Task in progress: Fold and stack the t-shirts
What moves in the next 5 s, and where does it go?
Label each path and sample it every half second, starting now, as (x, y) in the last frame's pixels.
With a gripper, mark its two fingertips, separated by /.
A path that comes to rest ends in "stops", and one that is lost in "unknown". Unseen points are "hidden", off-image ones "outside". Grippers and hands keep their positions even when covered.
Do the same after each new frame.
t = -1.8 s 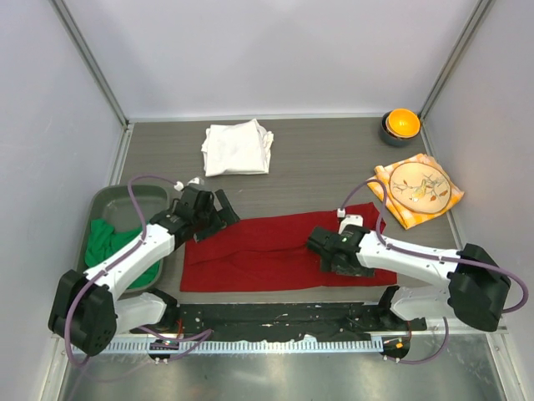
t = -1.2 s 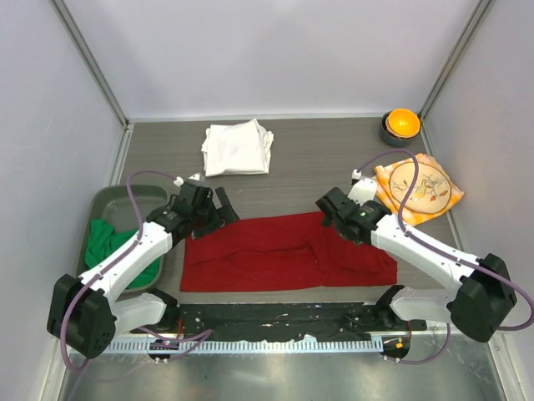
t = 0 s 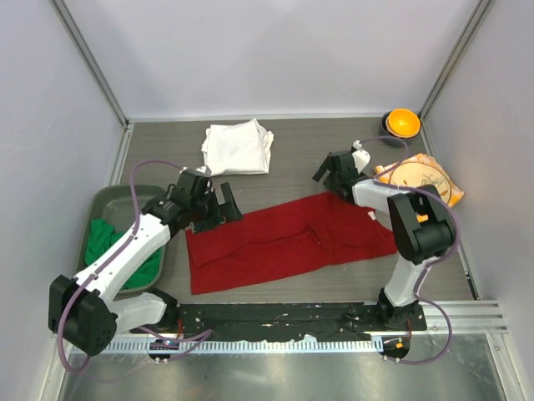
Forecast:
red t-shirt: (290, 241) (287, 206) (288, 198) (294, 208) (306, 227) stops
robot's left gripper: (216, 226)/(242, 217) (216, 224)/(242, 215) (229, 237)/(253, 228) (252, 252)/(275, 247) (294, 298)/(321, 301) (261, 278)/(290, 279) (231, 301)/(259, 299) (246, 295)/(268, 292) (260, 294)/(264, 293) (263, 293)/(264, 293) (256, 292)/(258, 292)
robot's right gripper: (319, 178)/(341, 191) (289, 128)/(307, 140) (304, 116)/(326, 127) (324, 113)/(350, 124) (338, 157)/(367, 166) (328, 228)/(354, 237) (307, 266)/(333, 273) (300, 284)/(325, 291) (301, 296)/(325, 304) (297, 305)/(321, 313) (296, 310)/(316, 316)

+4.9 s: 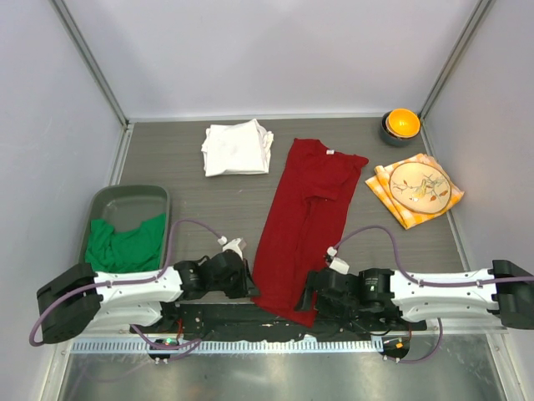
red t-shirt: (308, 227) (308, 227) (309, 220) (311, 208) (313, 200) stops
robot's left gripper: (257, 292)/(258, 292) (256, 292)/(257, 292) (262, 281)/(263, 281) (278, 243)/(279, 243) (285, 217)/(286, 217) (290, 209)/(291, 209) (264, 158)/(283, 145) (266, 210)/(288, 201) (285, 218)/(300, 209) (285, 228)/(298, 220) (283, 233)/(295, 225)
robot's right gripper: (296, 310)/(316, 316) (300, 311)/(306, 313) (308, 296)/(308, 296) (325, 262)/(325, 262) (334, 232)/(334, 232) (338, 223)/(338, 223) (336, 182)/(356, 200) (320, 189)/(346, 201) (320, 206)/(347, 215) (311, 216)/(337, 225) (300, 225)/(323, 237)

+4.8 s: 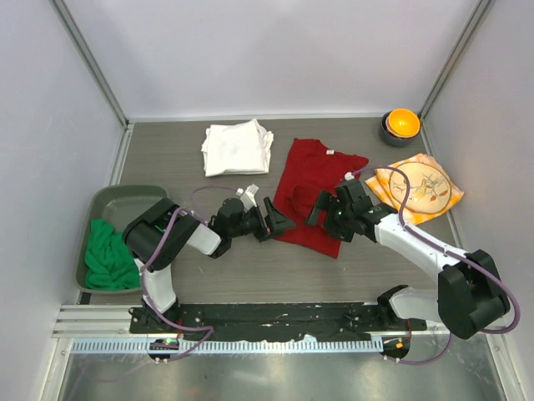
red t-shirt: (313, 197) (313, 197) (313, 197) (313, 197) (313, 197) (311, 198) (306, 201) (307, 204) (313, 206) (317, 208) (317, 208)
robot's left gripper: (284, 233)/(296, 224) (281, 235)/(292, 227) (278, 239)/(290, 231) (277, 240)/(289, 232) (275, 238)/(290, 230) (237, 208)/(262, 203) (219, 224)/(246, 219) (224, 233)/(250, 227) (244, 253)/(267, 247) (279, 263)/(299, 257) (293, 258)/(302, 254)
robot's right gripper: (304, 224)/(328, 235) (296, 226)/(319, 238) (294, 211)/(317, 221) (309, 183)/(333, 192) (311, 158)/(338, 167) (274, 198)/(296, 204) (253, 206)/(275, 209) (267, 228)/(292, 227) (293, 188)/(323, 190) (333, 214)/(362, 221) (331, 220)/(359, 228)

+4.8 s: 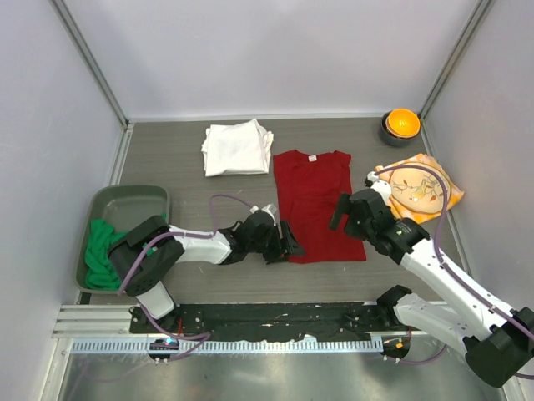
red t-shirt: (317, 208) (317, 208) (315, 208) (313, 207) (313, 207) (313, 207) (309, 211) (305, 206) (305, 194) (304, 185) (304, 180)
robot's left gripper: (289, 259)/(304, 253) (297, 255)/(297, 255) (283, 252)/(283, 252) (282, 252)/(283, 252) (279, 252)/(279, 251) (279, 252)/(279, 252) (278, 254)/(278, 254) (279, 252)/(279, 252) (279, 195)/(279, 195) (279, 169)/(279, 169) (274, 160)/(290, 149)
robot's right gripper: (331, 221)/(359, 228) (332, 229)/(360, 238) (335, 246)/(361, 256) (341, 260)/(360, 269) (344, 260)/(361, 269) (339, 254)/(353, 262) (344, 258)/(344, 258) (343, 237)/(343, 237) (341, 202)/(341, 202) (339, 167)/(339, 168) (331, 151)/(340, 157)

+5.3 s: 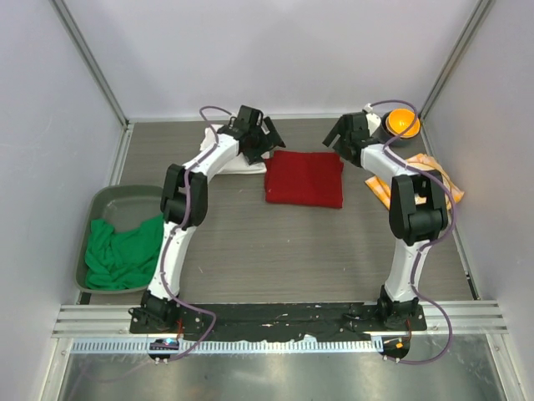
red t-shirt: (304, 179) (304, 179) (304, 179) (304, 179) (304, 179) (304, 179) (304, 179) (318, 197) (317, 210) (314, 217) (310, 222)
robot's left gripper: (264, 159)/(284, 145) (265, 178)/(290, 168) (235, 229)/(259, 218) (225, 243)/(248, 231) (224, 245)/(248, 234) (224, 247)/(249, 235) (223, 244)/(247, 232) (240, 242)/(258, 226) (270, 233)/(278, 215) (278, 228)/(286, 212) (286, 226)/(292, 211)
robot's right gripper: (329, 143)/(349, 156) (314, 137)/(338, 147) (290, 188)/(315, 183) (304, 215)/(318, 195) (302, 214)/(309, 194) (298, 201)/(306, 184) (302, 195)/(302, 195) (315, 217)/(316, 216) (313, 231)/(315, 230) (312, 231)/(313, 230) (306, 239)/(307, 237)

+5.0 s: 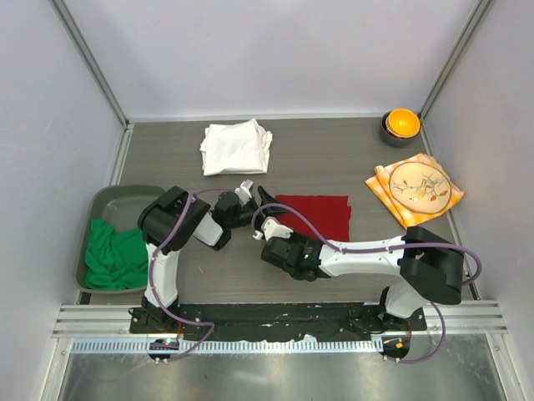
red t-shirt: (310, 222) (309, 224) (311, 226) (304, 193) (295, 166) (276, 149) (254, 129) (236, 142) (231, 147) stops
robot's left gripper: (286, 226)/(292, 211) (288, 227)/(289, 224) (288, 226)/(289, 225) (293, 171)/(294, 171) (285, 154)/(286, 154) (271, 137)/(272, 136) (252, 115)/(253, 115) (221, 133)/(222, 132) (204, 150)/(214, 132) (172, 159)/(192, 142) (154, 167)/(182, 151)
robot's right gripper: (306, 238)/(308, 237) (304, 242)/(305, 240) (293, 248)/(313, 227) (304, 226)/(332, 214) (299, 227)/(329, 218) (294, 231)/(323, 222) (292, 234)/(320, 225) (289, 237)/(316, 227) (288, 237)/(315, 226) (301, 222)/(330, 216) (328, 188)/(358, 191)

